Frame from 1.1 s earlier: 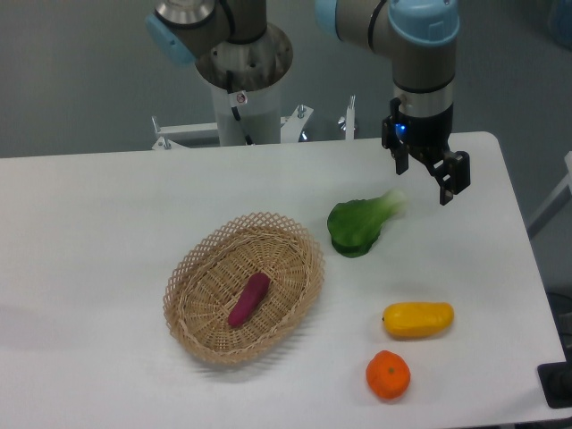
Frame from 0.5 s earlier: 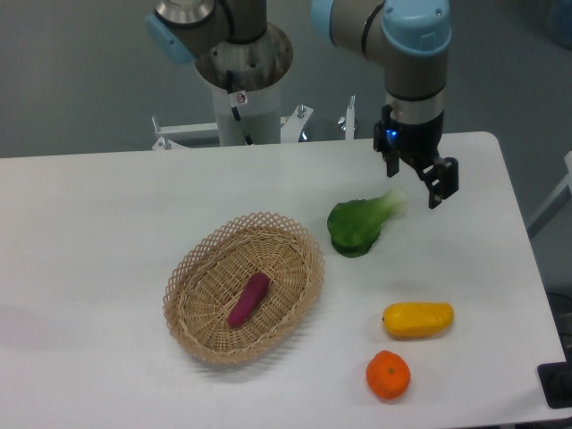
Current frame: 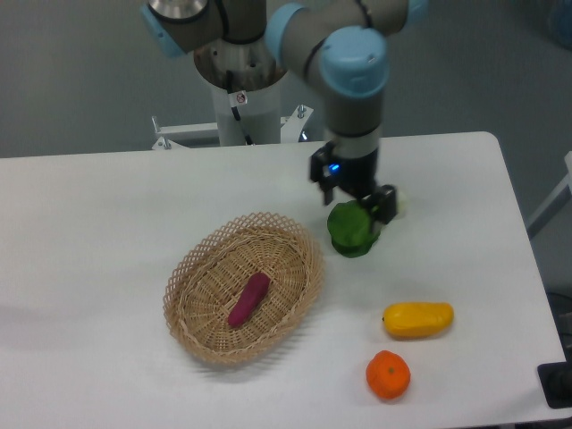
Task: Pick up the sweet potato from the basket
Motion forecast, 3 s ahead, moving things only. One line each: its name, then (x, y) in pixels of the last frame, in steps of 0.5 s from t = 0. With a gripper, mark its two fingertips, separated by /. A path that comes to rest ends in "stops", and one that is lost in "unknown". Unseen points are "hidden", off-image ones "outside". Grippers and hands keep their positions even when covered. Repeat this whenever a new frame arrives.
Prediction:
purple sweet potato: (248, 299) (248, 299) (248, 299) (248, 299) (256, 298) (289, 293) (368, 266)
gripper: (377, 226)/(335, 201) (294, 275)/(250, 255) (268, 300)/(228, 277) (267, 310)/(228, 287) (256, 306)/(246, 300) (282, 304)/(273, 298) (376, 269)/(366, 263)

